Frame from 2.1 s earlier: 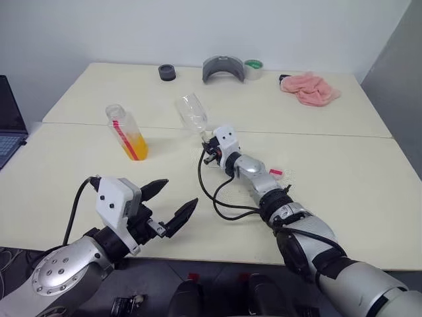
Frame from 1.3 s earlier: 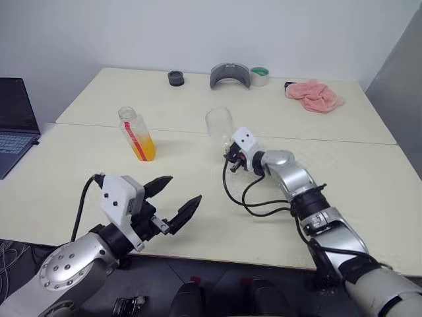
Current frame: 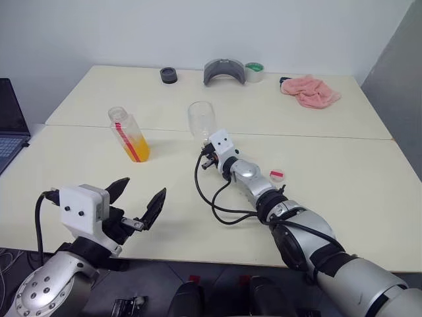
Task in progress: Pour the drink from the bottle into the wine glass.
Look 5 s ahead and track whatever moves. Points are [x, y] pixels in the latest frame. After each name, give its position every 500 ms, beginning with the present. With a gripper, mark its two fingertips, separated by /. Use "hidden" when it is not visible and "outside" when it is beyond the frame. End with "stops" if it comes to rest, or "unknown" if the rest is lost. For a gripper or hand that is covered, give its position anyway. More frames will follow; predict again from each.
clear drink bottle with red stripe: [130, 135] [130, 135] [133, 134] [133, 134] [133, 133] [134, 132] [134, 132] [135, 130] [134, 119] [158, 84] [171, 81]
left gripper: [130, 178]/[166, 188] [131, 171]/[167, 182] [122, 174]/[158, 178] [96, 174]/[131, 174] [103, 159]/[137, 159] [109, 145]/[143, 144] [118, 135]/[148, 134] [124, 129]/[149, 128] [123, 117]/[146, 116] [152, 78]/[174, 89] [166, 69]/[175, 89]
right gripper: [202, 148]/[208, 144] [194, 158]/[212, 140] [229, 161]/[245, 145] [241, 175]/[252, 148] [239, 173]/[251, 145] [238, 171]/[251, 142] [239, 168]/[253, 140] [239, 166]/[255, 138] [238, 149]/[256, 122] [231, 127]/[253, 102] [241, 140]/[261, 118]

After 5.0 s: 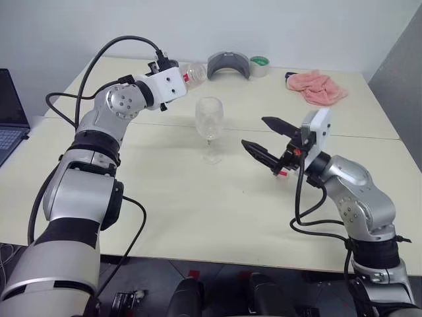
clear drink bottle with red stripe: [171, 81] [169, 80] [168, 79] [167, 75] [167, 74] [166, 72] [165, 64] [167, 50] [129, 79] [126, 121] [133, 136]
left gripper: [166, 69]/[175, 89] [167, 66]/[171, 86] [169, 64]/[167, 84] [169, 61]/[165, 81] [169, 59]/[164, 79] [169, 58]/[162, 78] [166, 51]/[163, 71] [161, 38]/[170, 59] [121, 77]/[144, 79] [117, 121]/[141, 116] [121, 134]/[148, 131]
right gripper: [241, 140]/[261, 118] [242, 141]/[263, 120] [244, 143]/[264, 121] [244, 144]/[264, 121] [244, 144]/[264, 122] [243, 145]/[264, 123] [243, 146]/[263, 125] [241, 148]/[261, 126] [242, 166]/[259, 141] [245, 178]/[259, 150] [244, 176]/[259, 150]

